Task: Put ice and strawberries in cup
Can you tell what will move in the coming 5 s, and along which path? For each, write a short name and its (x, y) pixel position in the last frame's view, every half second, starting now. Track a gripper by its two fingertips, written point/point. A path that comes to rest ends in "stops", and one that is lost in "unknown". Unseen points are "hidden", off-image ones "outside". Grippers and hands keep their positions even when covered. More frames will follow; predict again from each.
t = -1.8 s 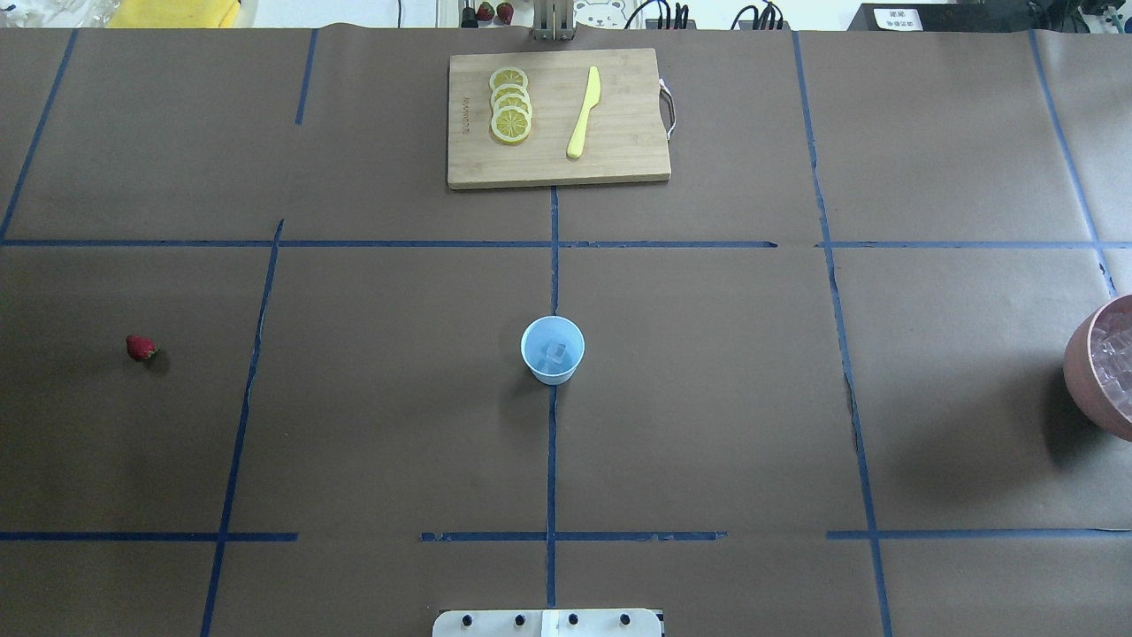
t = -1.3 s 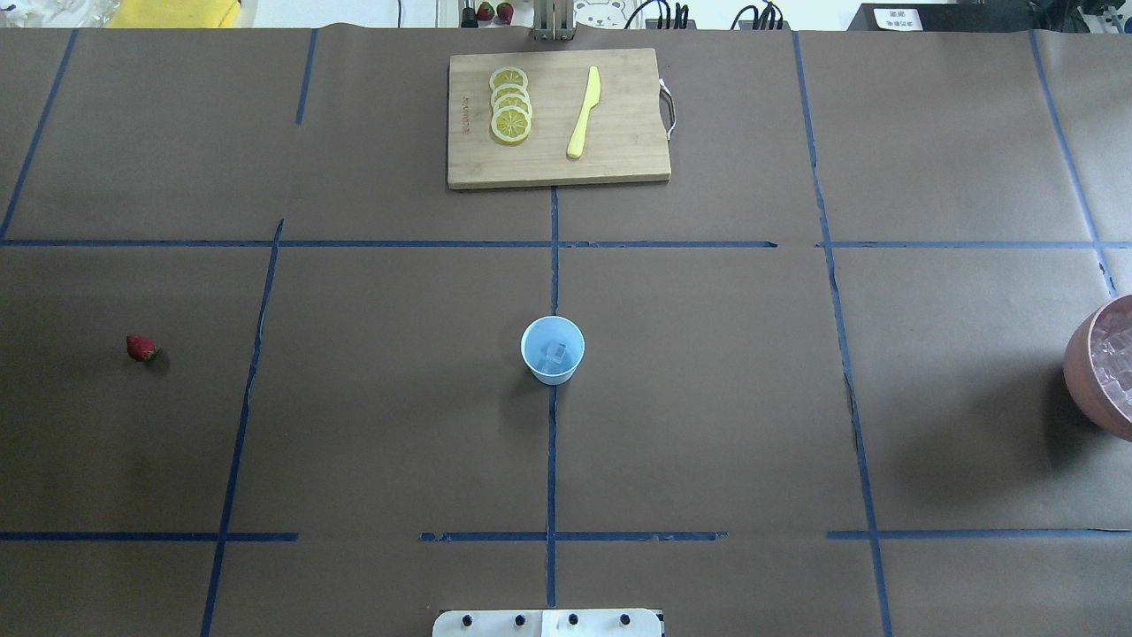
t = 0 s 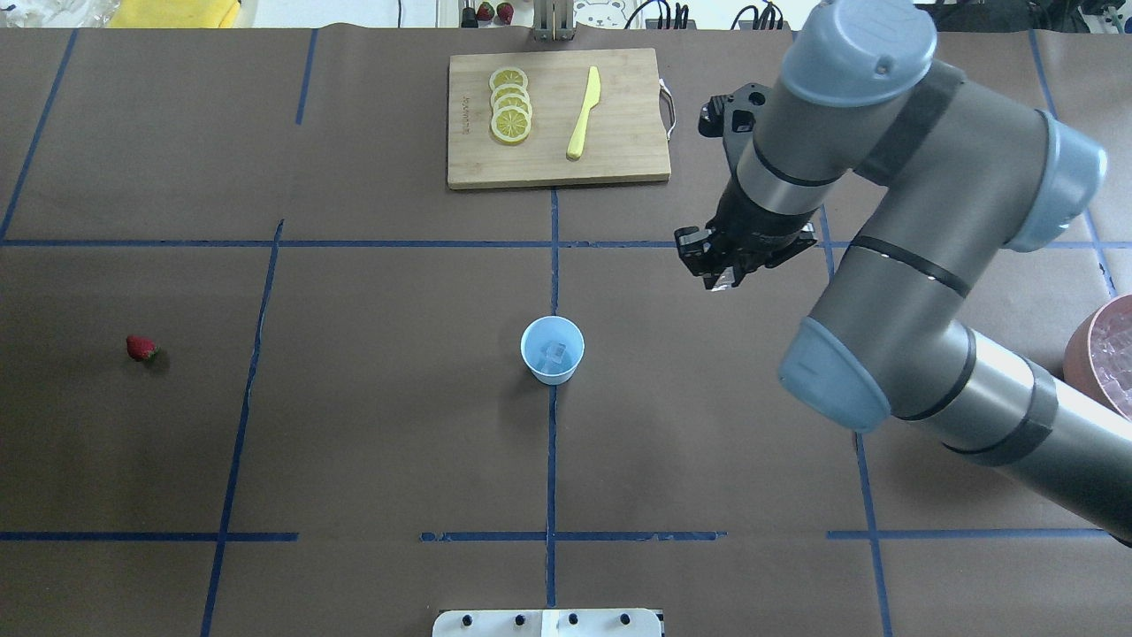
clear ice cube: (722, 280) (640, 298) (576, 319) (559, 337) (554, 348) (552, 357) stops
left gripper: outside outside outside outside outside outside outside (63, 289)/(82, 285) (118, 322)/(146, 319) (131, 341)/(163, 339) (131, 345)/(163, 343)
right gripper: (709, 283)/(736, 278) (627, 301)/(654, 298) (563, 321)/(590, 319) (546, 338)/(574, 336) (533, 343)/(577, 340) (514, 339)/(593, 334) (548, 300)/(633, 295) (644, 229)/(731, 227) (712, 215)/(798, 209) (738, 214)/(823, 207) (739, 214)/(826, 209)

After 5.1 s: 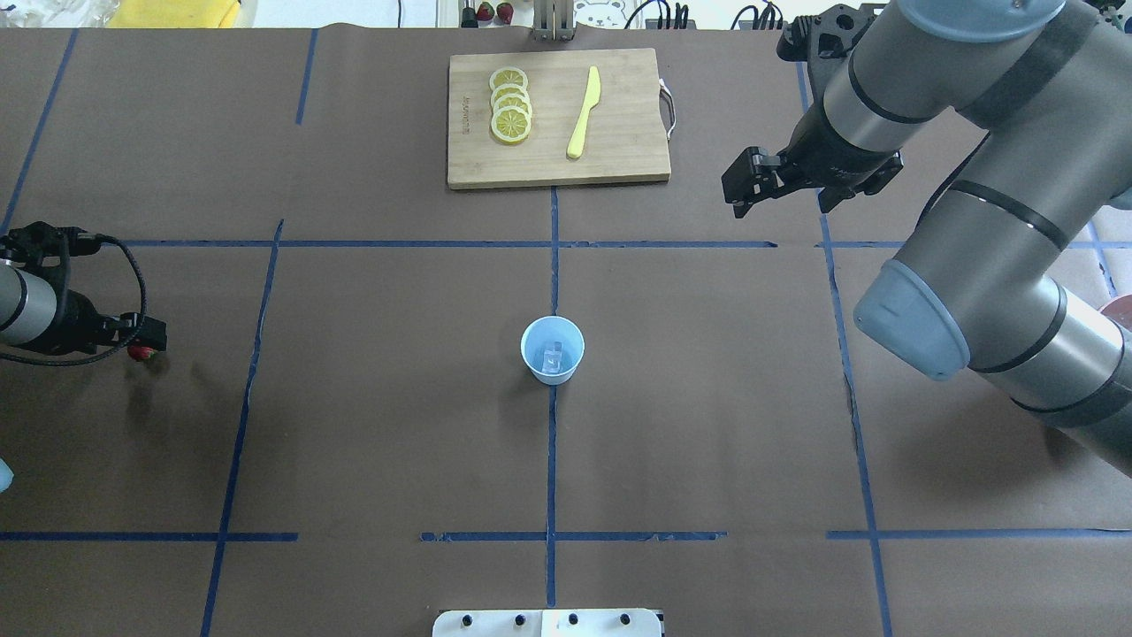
red strawberry: (141, 349) (141, 349) (141, 349) (141, 349) (141, 350) (143, 347) (205, 319) (359, 290) (491, 330) (537, 336) (551, 338)
left gripper: (131, 345)/(163, 343) (134, 343)/(169, 341) (133, 345)/(168, 342) (132, 348)/(165, 345) (132, 353)/(160, 350) (136, 351)/(158, 347) (196, 322)/(221, 318) (345, 293)/(375, 290) (477, 332)/(506, 330) (523, 338)/(552, 336) (533, 337)/(568, 333)
right gripper: (739, 214)/(826, 209) (740, 213)/(827, 208) (741, 212)/(828, 207) (740, 212)/(827, 207) (739, 212)/(826, 207) (743, 211)/(829, 205) (805, 200)/(890, 193) (946, 186)/(1029, 175) (1052, 197)/(1123, 185) (1107, 211)/(1130, 198) outside

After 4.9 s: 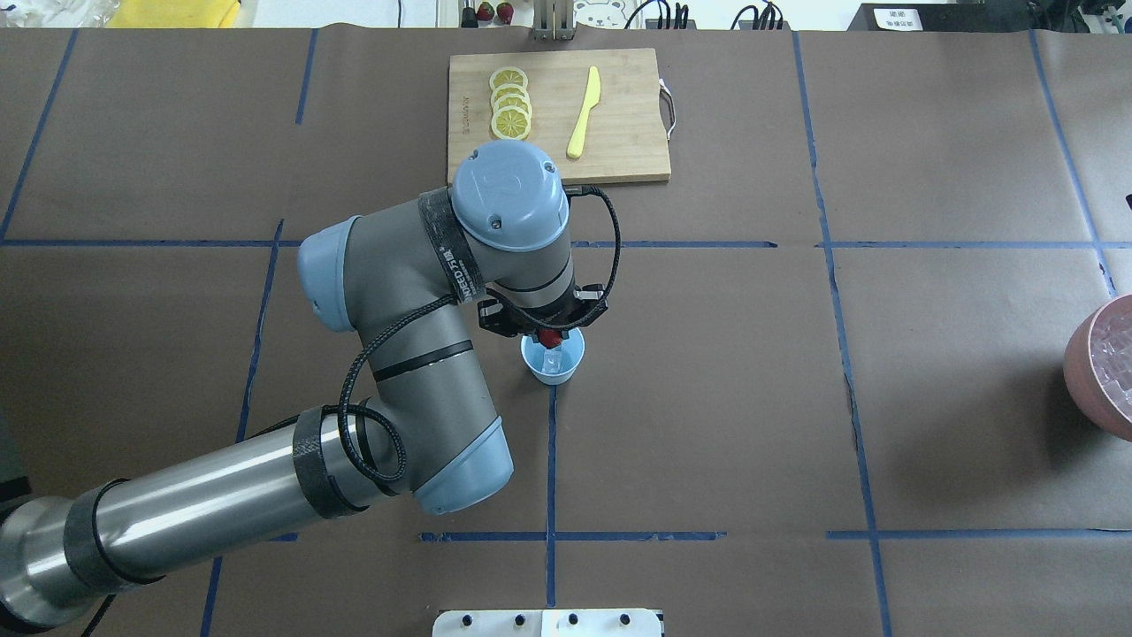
red strawberry: (550, 336) (556, 349) (561, 357) stops
left gripper: (536, 338)/(566, 334) (516, 333)/(576, 326) (473, 314)/(557, 307) (352, 261)/(436, 264) (214, 204)/(298, 218) outside outside outside outside outside outside

